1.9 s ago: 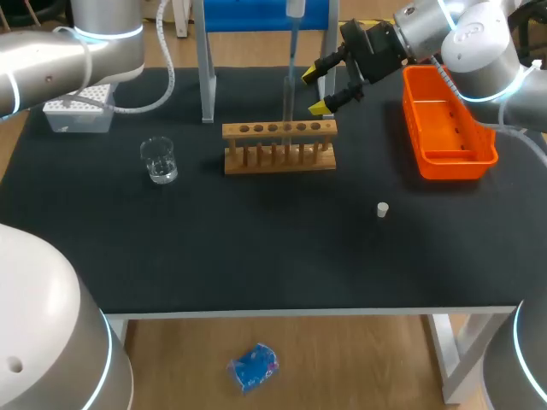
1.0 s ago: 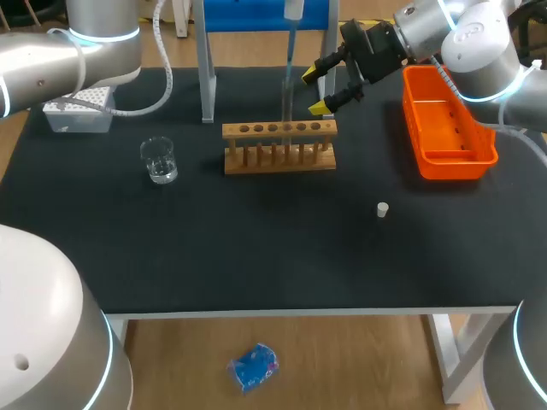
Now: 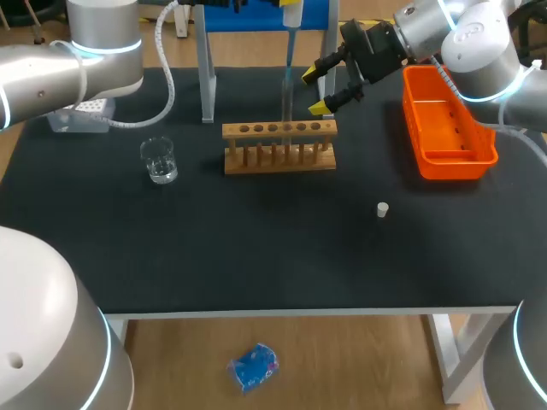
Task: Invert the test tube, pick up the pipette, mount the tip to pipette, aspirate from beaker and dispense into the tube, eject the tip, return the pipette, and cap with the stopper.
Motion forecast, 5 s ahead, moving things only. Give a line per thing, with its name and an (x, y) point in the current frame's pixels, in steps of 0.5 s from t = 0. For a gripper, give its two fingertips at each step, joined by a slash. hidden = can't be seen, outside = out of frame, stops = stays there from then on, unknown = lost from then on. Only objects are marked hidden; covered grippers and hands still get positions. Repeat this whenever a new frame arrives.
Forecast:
white and blue pipette with tip: (291, 32) (290, 35) (290, 38) (290, 40) stops
robot's left gripper: outside outside/(301, 0) outside/(300, 8) (300, 4)/(299, 12) (300, 11)/(300, 19) stops
robot's right gripper: (308, 111)/(301, 84) (308, 111)/(301, 84) (308, 111)/(301, 84) (308, 111)/(301, 84) (308, 111)/(301, 84) (308, 111)/(301, 84) (308, 111)/(301, 84) (321, 96)/(314, 66) (338, 49)/(328, 16) outside outside

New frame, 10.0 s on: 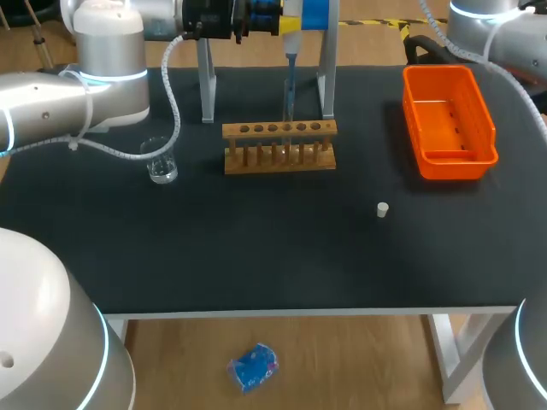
robot's left gripper: (301, 12)/(301, 19) (301, 11)/(301, 19) (301, 11)/(301, 19) (301, 11)/(301, 19) (301, 11)/(301, 19) (301, 11)/(301, 19) (301, 11)/(301, 19) (301, 11)/(301, 19) (301, 9)/(301, 17) outside/(302, 5) outside
robot's right gripper: outside outside outside (346, 50)/(334, 23) (337, 79)/(329, 53) (330, 93)/(321, 64) (319, 108)/(310, 78) stops

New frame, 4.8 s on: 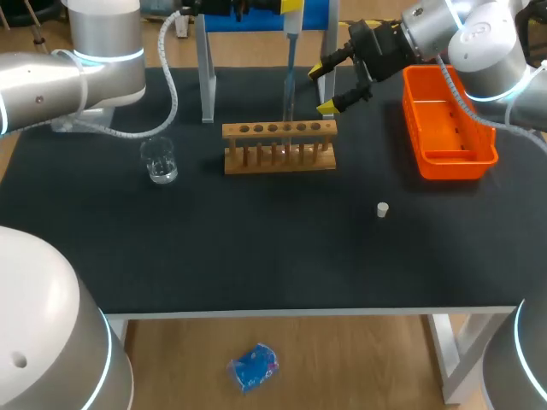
white and blue pipette with tip: (292, 35) (293, 32) (294, 29) (295, 26) (304, 29) (323, 48) (321, 58) (319, 71) (315, 94) (314, 111) (317, 118)
robot's left gripper: outside outside outside outside outside (338, 20)/(337, 30) (332, 43)/(332, 54) (331, 48)/(331, 59) (326, 76)/(326, 87) (323, 94)/(324, 104) (327, 99)/(329, 108)
robot's right gripper: (316, 110)/(308, 80) (316, 110)/(308, 80) (316, 110)/(308, 80) (316, 107)/(308, 76) (329, 112)/(319, 78) (338, 136)/(328, 99) (344, 152)/(336, 113) (346, 151)/(338, 114) (345, 146)/(337, 111) (332, 147)/(324, 110) (319, 146)/(310, 111)

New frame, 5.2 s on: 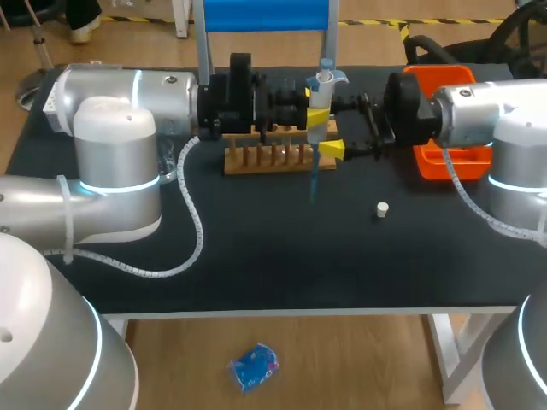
white and blue pipette with tip: (319, 120) (321, 124) (322, 123) (348, 115) (404, 91) (460, 68) (493, 65) (499, 60) stops
robot's left gripper: (329, 101)/(330, 110) (331, 106)/(332, 115) (332, 105)/(333, 114) (307, 78)/(317, 111) (305, 78)/(315, 111) (304, 78)/(315, 111) (304, 78)/(315, 111) (304, 78)/(315, 111) (309, 58)/(322, 93) (351, 13)/(367, 46) outside/(419, 22)
robot's right gripper: (315, 145)/(307, 110) (309, 136)/(305, 120) (309, 134)/(306, 125) (327, 129)/(325, 119) (387, 106)/(385, 96) (446, 78)/(445, 68) (483, 73)/(483, 64) (484, 66)/(484, 58) stops

